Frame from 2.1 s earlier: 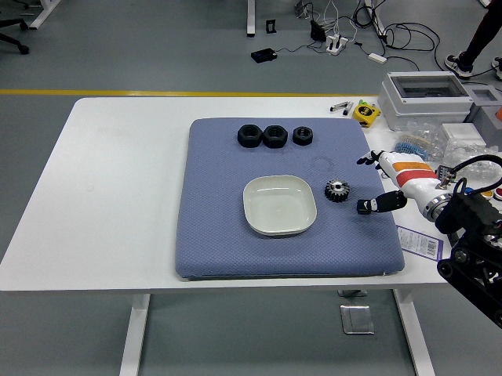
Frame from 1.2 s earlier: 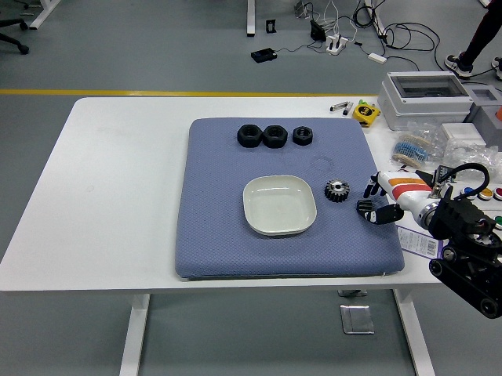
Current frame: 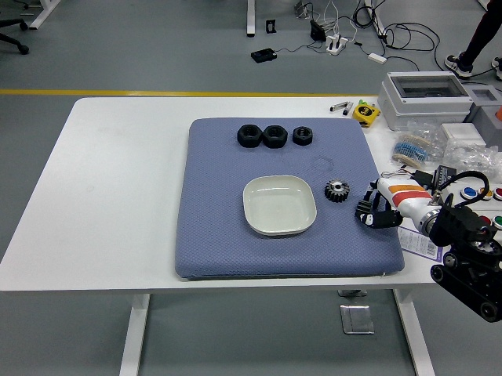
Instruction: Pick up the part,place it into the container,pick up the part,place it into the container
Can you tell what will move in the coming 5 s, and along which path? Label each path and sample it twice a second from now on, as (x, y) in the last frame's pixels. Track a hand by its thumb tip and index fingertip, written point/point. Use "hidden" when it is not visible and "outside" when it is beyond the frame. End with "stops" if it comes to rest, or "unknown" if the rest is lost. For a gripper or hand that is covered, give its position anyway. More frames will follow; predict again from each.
small black gear: (363, 208) (356, 205) (355, 204) (357, 205) (357, 205) (357, 205) (357, 205) (357, 205) (351, 200) (322, 191) (277, 201)
five-fingered robot hand: (358, 217)/(363, 201) (351, 209)/(356, 196) (348, 205)/(354, 190) (346, 212)/(354, 189) (352, 219)/(361, 194) (352, 216)/(362, 198) (352, 217)/(363, 200) (350, 216)/(363, 201) (344, 211)/(358, 195) (316, 205)/(328, 186) (274, 213)/(283, 195)

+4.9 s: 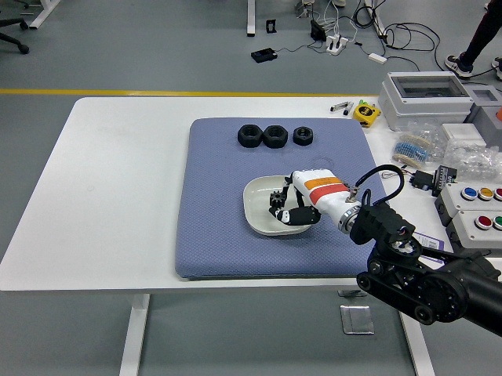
small black gear: (278, 199) (276, 209) (268, 213) stops
five-fingered robot hand: (274, 212)/(283, 194) (277, 215)/(280, 197) (275, 200)/(280, 153) (311, 187)/(316, 146) (333, 201)/(332, 166) (342, 203)/(341, 177) (331, 205)/(330, 180) (327, 205)/(327, 180) (330, 208)/(332, 183) (331, 211)/(333, 186) (338, 208)/(336, 185)

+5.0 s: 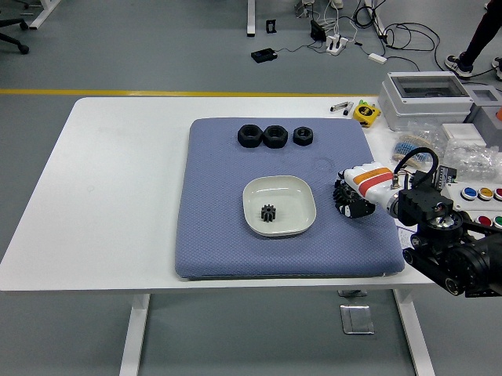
large dark metal gear: (345, 195) (347, 195) (347, 192) (331, 186) (284, 187) (281, 191) (290, 184) stops
five-fingered robot hand: (338, 208)/(336, 185) (341, 206)/(339, 185) (341, 203)/(340, 183) (326, 197)/(322, 175) (278, 201)/(274, 177) (274, 207)/(269, 178) (277, 203)/(272, 153) (283, 177)/(286, 125) (323, 117)/(344, 74) (411, 72)/(407, 49) (455, 113)/(422, 114)

